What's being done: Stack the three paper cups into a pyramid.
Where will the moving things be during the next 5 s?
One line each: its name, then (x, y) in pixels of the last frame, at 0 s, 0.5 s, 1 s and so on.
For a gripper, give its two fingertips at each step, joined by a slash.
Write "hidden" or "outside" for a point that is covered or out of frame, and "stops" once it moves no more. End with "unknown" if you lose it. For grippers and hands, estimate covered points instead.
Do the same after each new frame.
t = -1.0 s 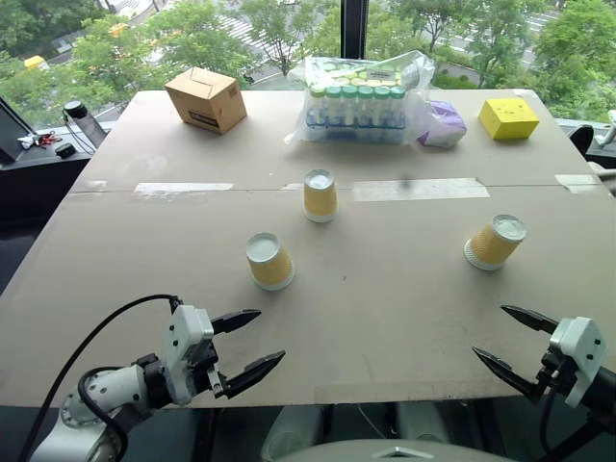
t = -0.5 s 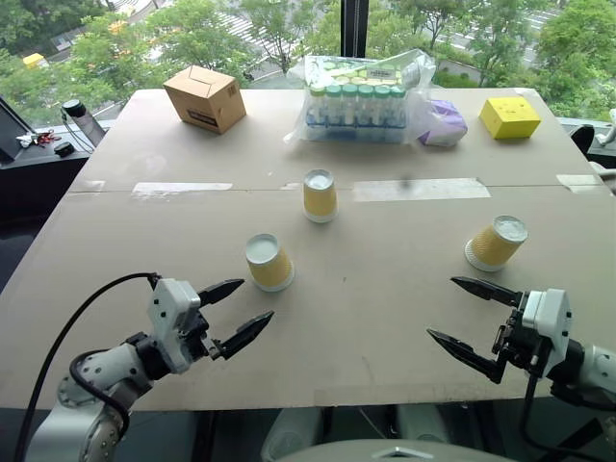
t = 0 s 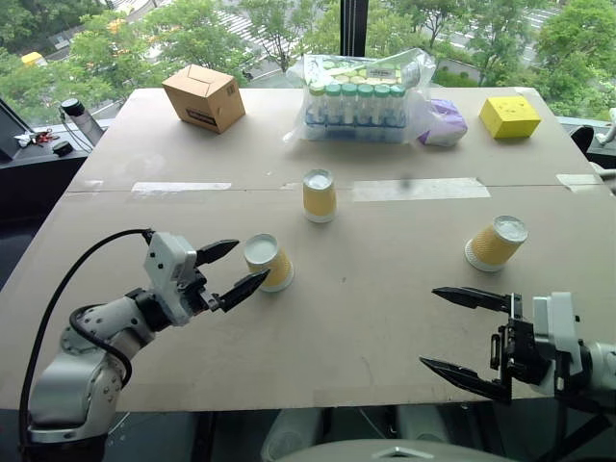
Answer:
yellow paper cup: (269, 263) (287, 256) (308, 247) (330, 245) (340, 249) (342, 252) (342, 252) (342, 252) (340, 253) (336, 253) (332, 251)
yellow paper cup: (496, 244) (496, 244) (496, 244) (496, 244) (496, 244) (496, 243) (497, 241) (498, 240) (454, 247) (389, 260) (375, 256)
left gripper: (240, 241)/(270, 269) (266, 233)/(290, 258) (297, 226)/(316, 252) (322, 223)/(339, 248) (333, 228)/(348, 252) (334, 236)/(347, 272) (309, 245)/(321, 291) (306, 252)/(318, 301) (290, 261)/(305, 308) (269, 272)/(287, 315) (257, 281)/(277, 328)
right gripper: (430, 291)/(419, 358) (437, 291)/(420, 357) (443, 292)/(421, 355) (456, 295)/(430, 353) (476, 299)/(444, 350) (493, 277)/(455, 320) (527, 226)/(482, 246) (523, 216)/(486, 226) (470, 220)/(442, 237) (391, 228)/(375, 260) (376, 226)/(361, 258)

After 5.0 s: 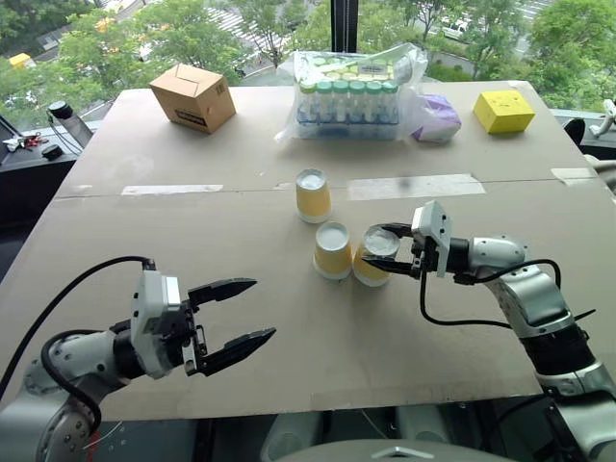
yellow paper cup: (313, 196) (313, 196) (313, 196) (318, 195) (319, 194) (319, 194) (341, 177) (354, 209) (359, 214) (365, 219) (367, 219)
left gripper: (257, 281)/(277, 328) (259, 278)/(280, 326) (257, 265)/(279, 307) (274, 196)/(302, 219) (297, 180)/(322, 195) (315, 176)/(335, 188) (331, 152)/(354, 176) (350, 184)/(371, 212) (358, 184)/(377, 218) (368, 183)/(384, 223) (327, 169)/(345, 206)
right gripper: (376, 226)/(361, 258) (372, 228)/(358, 260) (366, 218)/(352, 263) (424, 208)/(406, 258) (471, 216)/(445, 266) (500, 225)/(467, 273) (491, 218)/(458, 268) (492, 254)/(470, 308) (498, 253)/(476, 306) (506, 248)/(482, 302) (512, 235)/(489, 289)

